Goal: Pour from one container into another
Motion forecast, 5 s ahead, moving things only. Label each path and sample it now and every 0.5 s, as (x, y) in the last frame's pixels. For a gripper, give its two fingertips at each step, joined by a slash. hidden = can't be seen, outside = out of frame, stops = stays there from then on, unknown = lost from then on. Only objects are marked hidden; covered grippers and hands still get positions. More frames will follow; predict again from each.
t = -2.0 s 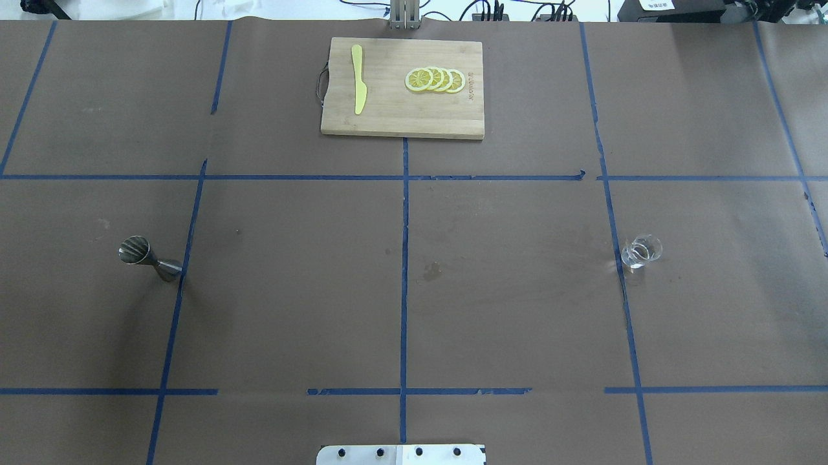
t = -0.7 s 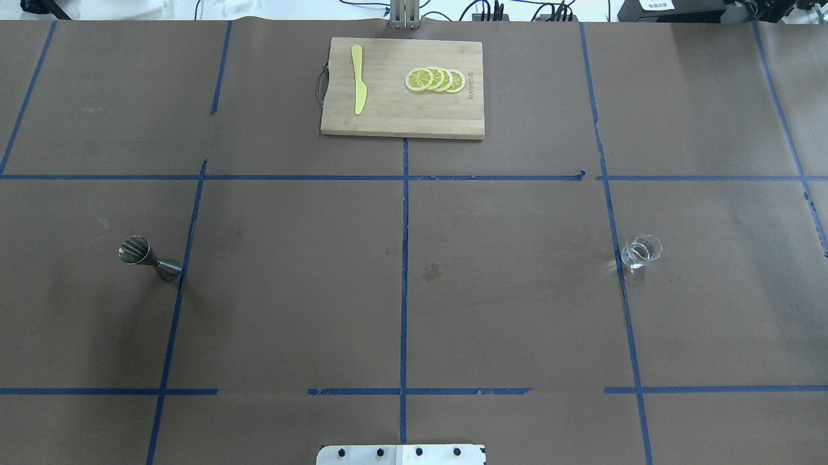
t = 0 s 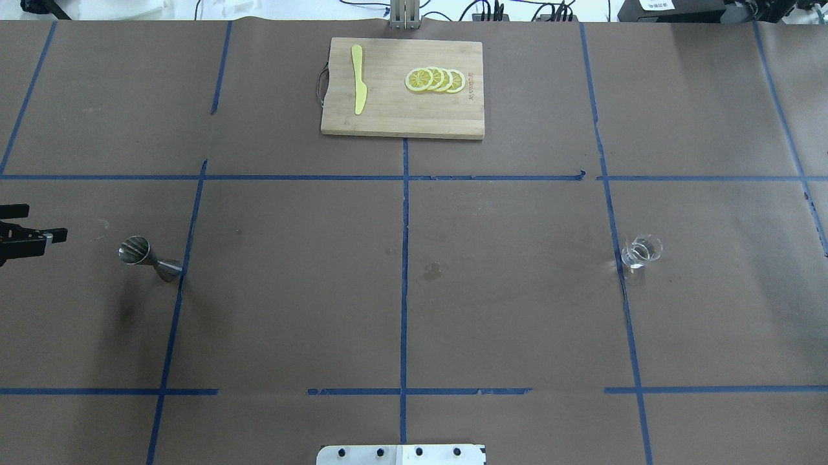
robot's left gripper: (29, 212)/(64, 235) (32, 247)/(60, 276) (65, 259)/(97, 284) (91, 278)/(128, 296) (98, 287)/(142, 303) (137, 292)/(182, 307) (132, 281)/(179, 292) (126, 280)/(174, 289) (122, 268)/(171, 277) (128, 259)/(177, 266) (137, 255)/(185, 262)

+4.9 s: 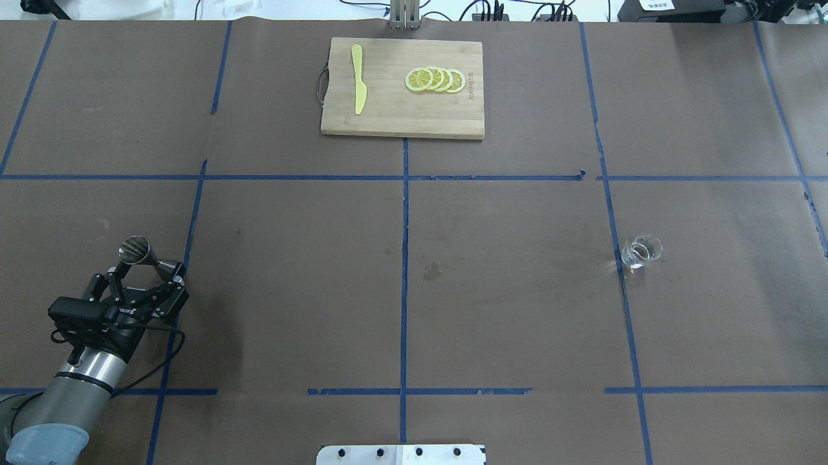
steel jigger: (149, 258) (149, 258) (149, 258) (150, 255) (159, 244) (178, 228) (196, 217) (213, 216) (223, 214) stops
robot's left gripper: (136, 256)/(184, 263) (140, 249)/(181, 255) (142, 245)/(179, 250) (161, 244)/(171, 245) (172, 231)/(182, 233) (181, 214)/(192, 216) (216, 204)/(227, 207) (230, 200)/(242, 203) stops
robot's right gripper: outside outside outside outside outside (827, 151)/outside (786, 153)/(827, 141) (746, 172)/(789, 161) (680, 210)/(723, 208) (646, 254)/(692, 250) (638, 287)/(686, 280)

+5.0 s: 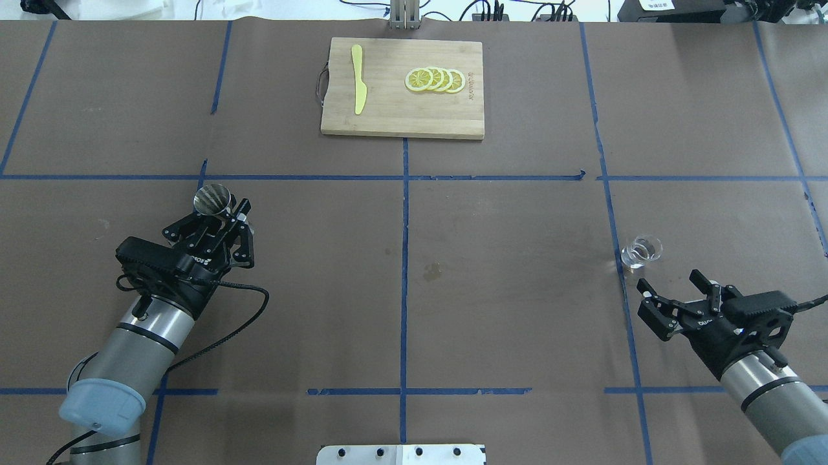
small clear glass beaker: (642, 252) (642, 252) (642, 252) (642, 252) (642, 252) (642, 252) (642, 252) (642, 253) (640, 253) (624, 246) (600, 234)
robot's right gripper: (637, 288)/(684, 281) (619, 293)/(664, 287) (618, 288)/(663, 283) (621, 278)/(666, 274) (622, 263)/(668, 261) (617, 252)/(662, 251) (615, 248)/(660, 247) (616, 247)/(655, 246) (622, 244)/(646, 243) (604, 238)/(628, 236) (565, 216)/(590, 214)

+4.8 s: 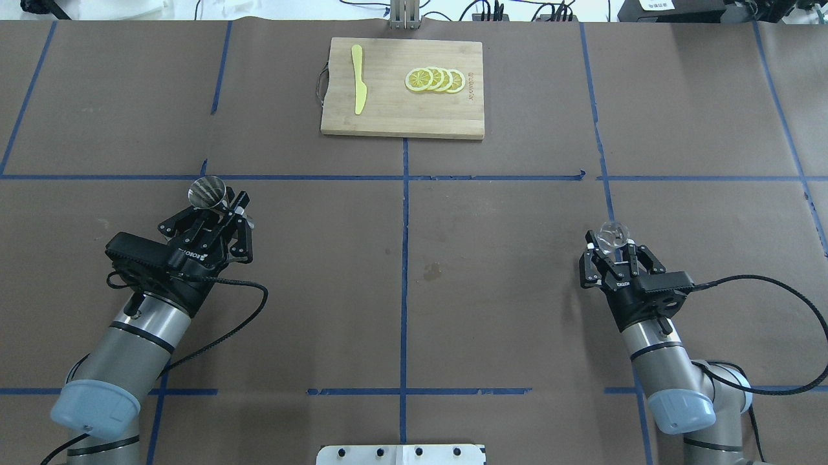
steel jigger: (220, 207) (231, 207) (242, 208) (270, 207) (305, 206) (339, 204) (364, 221) (378, 229) (389, 235) (394, 240) (401, 242)
small clear glass beaker: (611, 239) (588, 229) (564, 219) (541, 215) (518, 211) (495, 208) (478, 218) (470, 230) (454, 229) (452, 224) (452, 219)
robot's left gripper: (235, 190)/(247, 194) (245, 193)/(256, 196) (259, 191)/(271, 195) (299, 192)/(310, 196) (316, 193)/(327, 196) (349, 197)/(358, 204) (371, 217)/(380, 225) (391, 226)/(398, 235) (403, 232)/(409, 243) (407, 239)/(413, 249) (416, 241)/(421, 252)
robot's right gripper: (584, 227)/(608, 225) (556, 210)/(581, 209) (540, 207)/(565, 205) (510, 205)/(536, 202) (489, 199)/(518, 195) (474, 199)/(505, 193) (459, 209)/(491, 200) (451, 221)/(484, 210) (435, 221)/(468, 209) (437, 217)/(469, 203) (439, 214)/(470, 199)

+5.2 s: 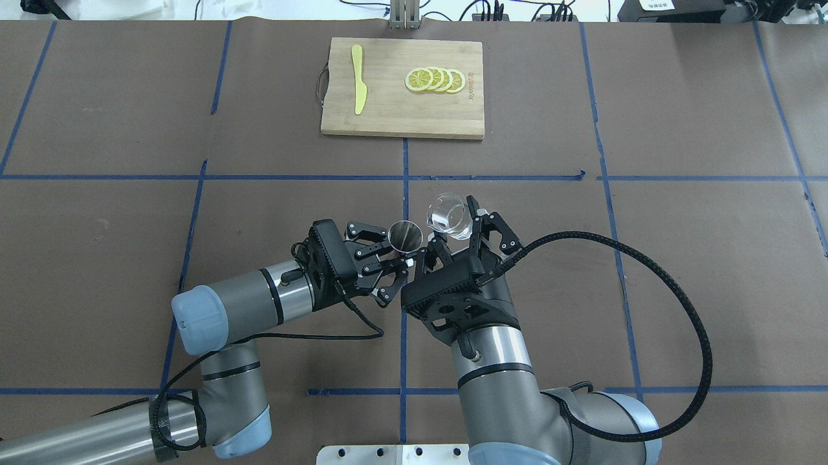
robot's left gripper: (419, 242)/(425, 252) (424, 243)/(430, 253) (424, 243)/(430, 254) (425, 243)/(430, 253) (425, 242)/(430, 253) (430, 241)/(436, 252) stops

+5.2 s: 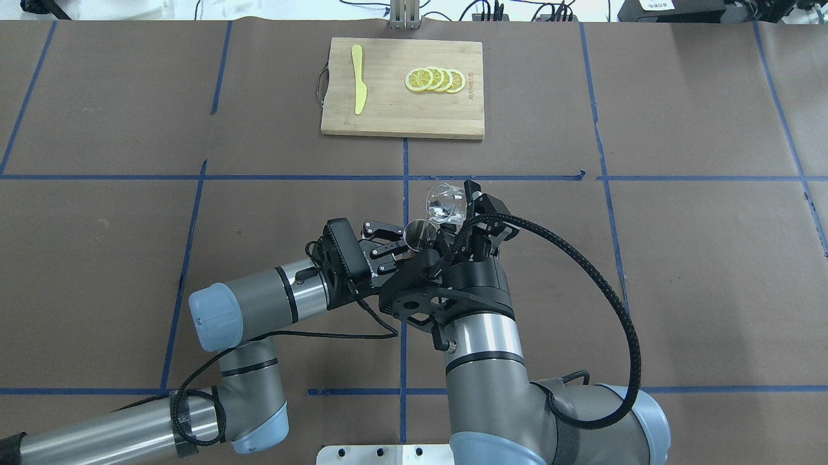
steel jigger: (419, 242) (419, 242) (419, 241) (419, 240) (416, 235) (411, 226) (374, 211) (293, 198) (213, 184) (119, 195) (61, 211)
small clear glass beaker: (448, 204) (447, 204) (444, 203) (445, 200) (446, 198) (451, 196) (478, 192) (523, 184) (568, 177) (580, 176) (582, 176)
robot's left gripper: (437, 241)/(443, 251) (437, 240)/(443, 251) (437, 240)/(443, 251) (438, 239)/(443, 250) (438, 237)/(444, 248) (429, 223)/(436, 234) (402, 200)/(409, 210) (323, 172)/(332, 179) (230, 168)/(240, 173) (136, 181)/(147, 183) (73, 196)/(84, 197)
robot's right gripper: (446, 201)/(470, 180) (446, 201)/(469, 180) (443, 200)/(466, 178) (442, 195)/(468, 173) (435, 191)/(466, 172) (436, 189)/(471, 174) (462, 185)/(498, 174) (499, 172)/(534, 165) (547, 170)/(582, 165) (559, 171)/(593, 166) (558, 169)/(592, 165)

